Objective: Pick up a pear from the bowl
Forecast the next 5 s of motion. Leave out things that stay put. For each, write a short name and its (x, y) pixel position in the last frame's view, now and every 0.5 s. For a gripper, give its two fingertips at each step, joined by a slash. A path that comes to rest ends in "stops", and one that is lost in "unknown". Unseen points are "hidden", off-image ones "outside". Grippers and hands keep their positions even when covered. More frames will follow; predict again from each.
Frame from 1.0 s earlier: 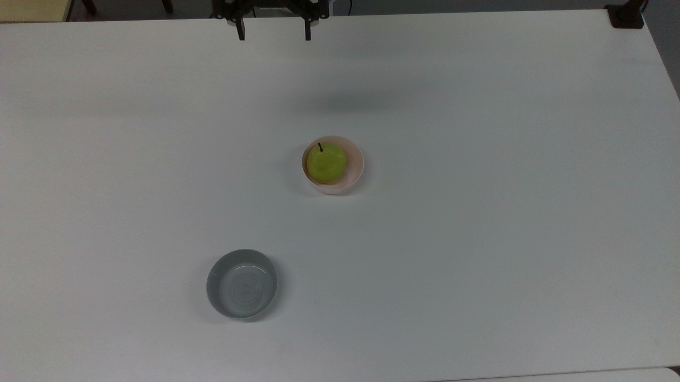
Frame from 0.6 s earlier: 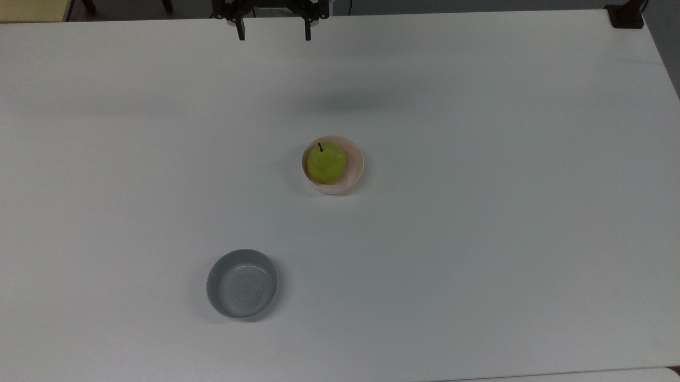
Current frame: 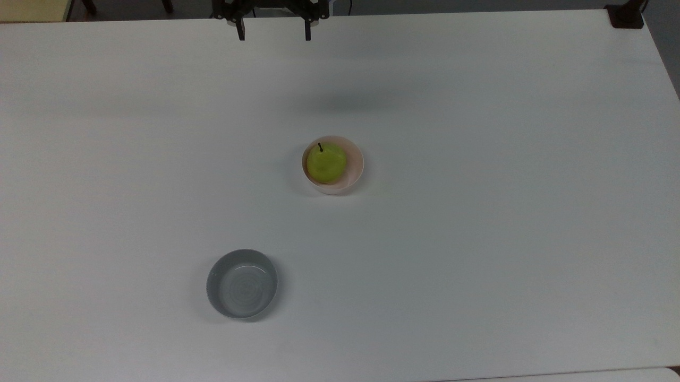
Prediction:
black two-finger gripper: (242, 39)/(308, 39) (243, 42)/(308, 42) (247, 45)/(312, 45) (253, 66)/(317, 65) (277, 119)/(334, 115) (291, 148)/(343, 143) (299, 162)/(346, 156) (312, 162)/(343, 157) (313, 162)/(343, 157) (316, 158)/(341, 154) (316, 157)/(341, 153)

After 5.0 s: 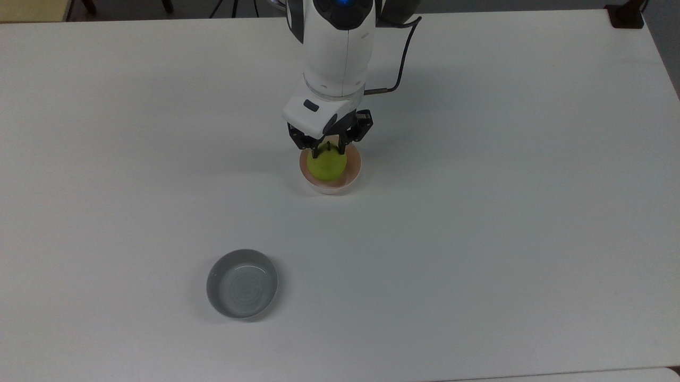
green pear: (327, 160) (325, 152) (258, 151) (223, 164) (219, 177) stops
black two-finger gripper: (316, 157)/(341, 153) (313, 146)/(341, 142) (241, 144)/(270, 142) (205, 159)/(233, 157) (202, 171)/(229, 169) (194, 172)/(234, 170) (198, 154)/(256, 151) (224, 115)/(284, 114) (242, 76)/(305, 79) (248, 53)/(313, 57) (244, 49)/(309, 54)

